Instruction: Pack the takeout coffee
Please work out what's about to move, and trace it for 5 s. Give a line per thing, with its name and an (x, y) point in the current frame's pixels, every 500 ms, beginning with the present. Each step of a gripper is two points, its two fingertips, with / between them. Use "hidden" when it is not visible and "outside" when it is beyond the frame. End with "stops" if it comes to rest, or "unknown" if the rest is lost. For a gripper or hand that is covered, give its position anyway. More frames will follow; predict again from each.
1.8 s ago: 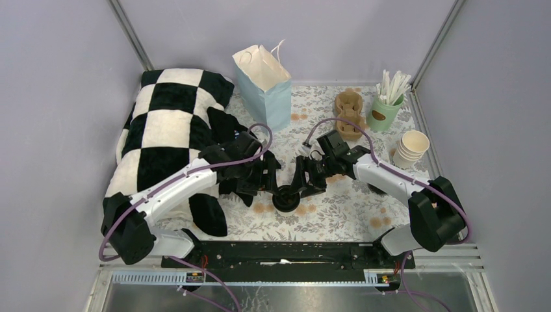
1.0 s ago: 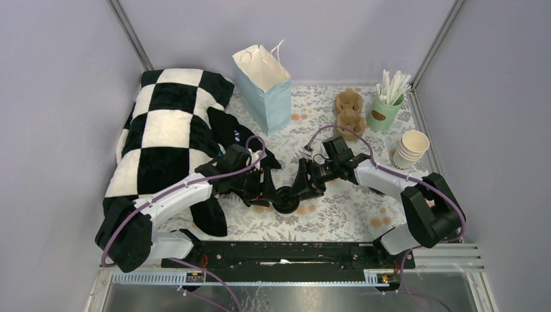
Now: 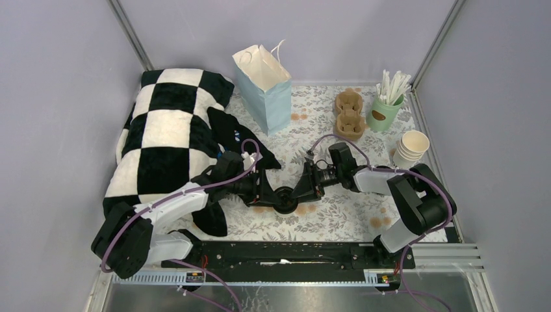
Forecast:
robot's left gripper: (272, 205)/(280, 203) (268, 200)/(282, 197) (266, 195)/(280, 192) (270, 194)/(279, 190) (264, 193)/(278, 190) (258, 200)/(275, 195) (266, 201)/(279, 196) (267, 199)/(280, 195) (260, 191)/(277, 188) (256, 168)/(278, 167) (253, 163)/(276, 163)
robot's right gripper: (291, 197)/(296, 202) (291, 194)/(302, 200) (289, 190)/(299, 197) (292, 194)/(296, 203) (290, 187)/(301, 195) (286, 198)/(298, 204) (287, 205)/(294, 213) (287, 201)/(293, 211) (288, 192)/(301, 199) (303, 177)/(322, 178) (310, 161)/(332, 161)

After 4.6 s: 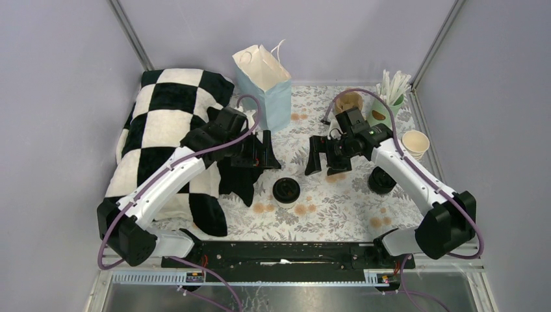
robot's left gripper: (255, 165)/(277, 164) (253, 162)/(276, 162) (243, 154)/(267, 155) (236, 144)/(262, 146) stops
robot's right gripper: (306, 173)/(327, 173) (308, 153)/(331, 153) (289, 87)/(308, 99) (314, 89)/(336, 93) (334, 113)/(344, 114) (337, 113)/(343, 114) (340, 113)/(344, 114) (340, 113)/(343, 114) (343, 113)/(344, 113) (347, 114)/(349, 114) (347, 112)/(347, 112)

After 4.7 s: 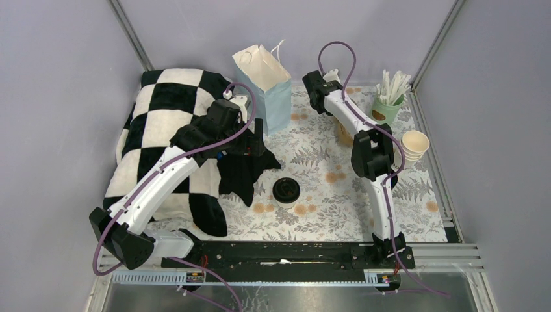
robot's right gripper: (348, 112)/(348, 111) (338, 117)/(339, 117) (331, 130)/(344, 129) (326, 133)/(334, 133) (329, 133)/(333, 133) (340, 128)/(342, 128) (337, 123)/(341, 123) (329, 130)/(338, 129) (332, 131)/(340, 130) (338, 131)/(338, 131) (343, 128)/(343, 128)

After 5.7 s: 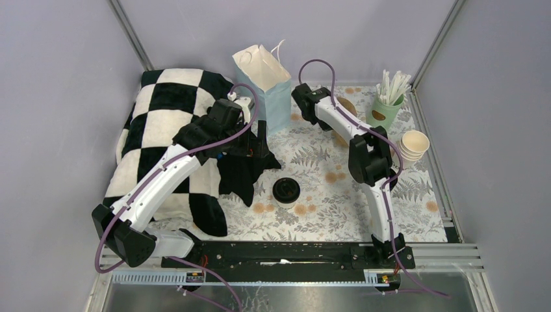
brown pulp cup carrier: (344, 121) (343, 123) (342, 124) (342, 123) (343, 122) (343, 122) (343, 122) (341, 122) (338, 123) stops
brown pulp cup carrier stack: (344, 122) (343, 124) (342, 126) (342, 125) (343, 124) (343, 123) (343, 123) (341, 124) (337, 125) (333, 128) (333, 128)
robot's right gripper: (344, 125)/(344, 125) (342, 130)/(344, 128) (336, 124)/(352, 122) (332, 122)/(340, 121) (334, 121)/(335, 121) (334, 120)/(337, 119) (334, 120)/(336, 120) (339, 118)/(339, 118) (338, 115)/(338, 115) (337, 115)/(337, 115) (339, 111)/(347, 110)

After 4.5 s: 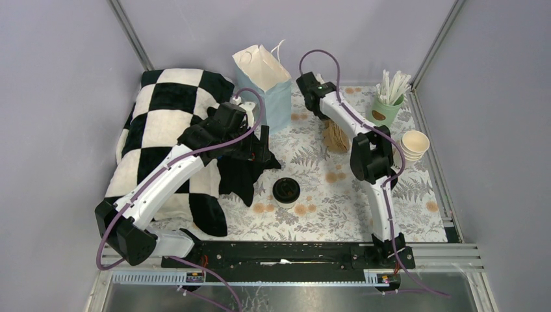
robot's right gripper: (338, 115)/(338, 115) (339, 111)/(347, 110) (339, 117)/(344, 116) (337, 122)/(342, 122) (338, 121)/(345, 121) (341, 120)/(346, 120) (341, 122)/(346, 122) (342, 127)/(347, 126) (341, 127)/(341, 127) (324, 129)/(324, 129) (339, 136)/(339, 136)

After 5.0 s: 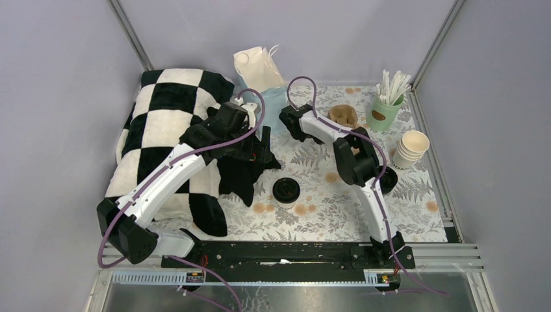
brown pulp cup carrier: (343, 128) (350, 122) (350, 122) (349, 123) (339, 129) (321, 138) (317, 141) (317, 143) (315, 135) (310, 113) (300, 87)
robot's left gripper: (247, 153)/(271, 158) (247, 153)/(271, 158) (247, 153)/(271, 158) (247, 150)/(272, 154) (263, 146)/(286, 141) (298, 121)/(311, 111) (302, 122)/(311, 115) (309, 127)/(315, 122) (309, 127)/(309, 127) (304, 121)/(304, 121) (279, 82)/(279, 82)
robot's right gripper: (340, 136)/(340, 136) (346, 126)/(346, 126) (349, 114)/(349, 114) (349, 109)/(349, 109) (340, 139)/(340, 139) (330, 146)/(330, 146) (327, 147)/(327, 147) (323, 150)/(323, 150) (323, 150)/(323, 150) (313, 150)/(340, 141) (332, 100)/(338, 117)

